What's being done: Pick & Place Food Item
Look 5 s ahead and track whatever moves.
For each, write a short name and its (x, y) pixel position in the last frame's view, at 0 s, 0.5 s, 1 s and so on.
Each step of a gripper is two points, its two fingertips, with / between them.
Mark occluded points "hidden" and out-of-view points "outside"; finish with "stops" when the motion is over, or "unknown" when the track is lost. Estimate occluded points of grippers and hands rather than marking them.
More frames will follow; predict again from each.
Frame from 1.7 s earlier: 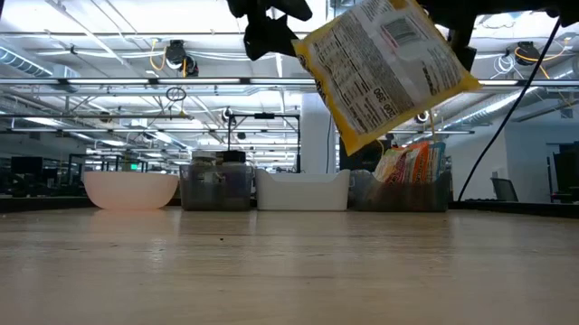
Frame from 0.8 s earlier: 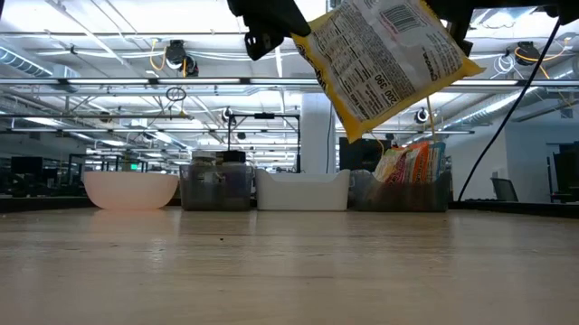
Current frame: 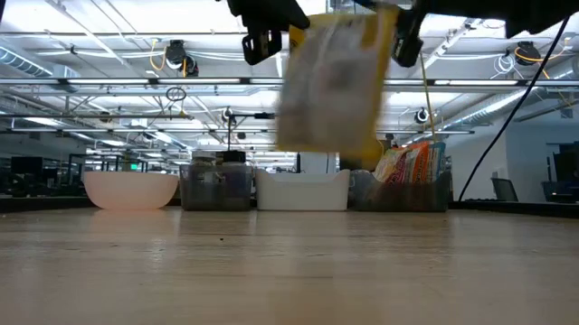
yellow snack packet: (337, 83) (338, 80) (344, 79) (343, 83) (343, 85) (344, 83) (346, 81) (344, 83) (356, 97) (358, 112) (363, 125)
robot's left gripper: (303, 28)/(303, 28) (326, 27)/(326, 27) (334, 21)/(334, 21) (333, 26)/(333, 26) (330, 31)/(330, 31) (329, 33)/(329, 33) (332, 38)/(335, 31) (319, 52)/(325, 29) (291, 60)/(297, 42) (280, 22)/(282, 1) (279, 8)/outside
robot's right gripper: outside outside/(351, 16) (350, 25)/(345, 48) (347, 47)/(345, 56) (345, 48)/(344, 50) (345, 46)/(344, 48) (345, 43)/(345, 43) (340, 50)/(340, 50) (352, 73)/(352, 73) (365, 84)/(365, 84) (364, 100)/(364, 100)

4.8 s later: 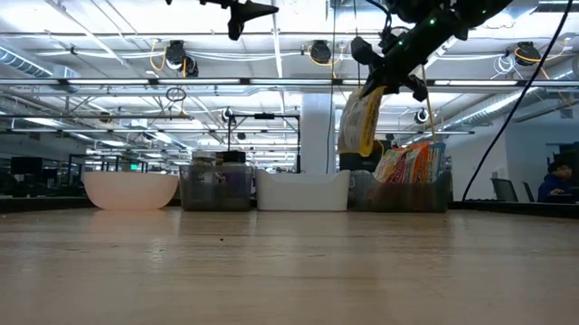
yellow snack packet: (360, 121) (367, 130) (375, 139) (378, 142) (375, 145) (366, 151) (365, 158) (366, 166) (367, 173) stops
robot's left gripper: (278, 10)/outside (279, 8)/outside (279, 8)/outside (279, 8)/outside (279, 8)/outside (279, 8)/outside (279, 8)/outside (279, 8)/outside (279, 9)/outside (279, 8)/outside (254, 8)/outside
robot's right gripper: (361, 98)/(361, 98) (367, 101)/(367, 101) (376, 116)/(376, 116) (378, 120)/(378, 120) (376, 122)/(376, 122) (364, 132)/(364, 132) (365, 127)/(365, 127) (365, 147)/(365, 147) (367, 156)/(367, 156) (355, 148)/(361, 151) (360, 100)/(370, 105)

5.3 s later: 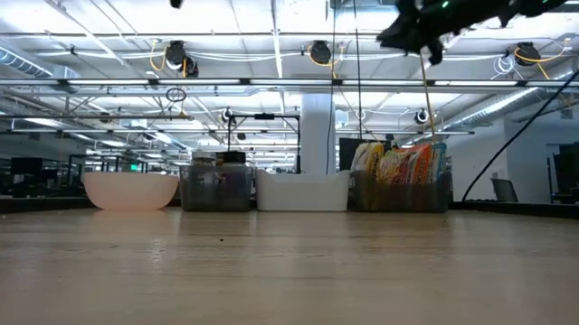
robot's left gripper: outside outside (107, 7)/outside (135, 39)/(132, 14) (151, 75)/(147, 51) (156, 100)/(158, 86) (154, 122)/(160, 114) (158, 124)/(158, 111) stops
robot's right gripper: (376, 40)/(379, 45) outside outside outside (474, 6)/(474, 6) (457, 38)/(457, 38) (439, 69)/(439, 69) stops

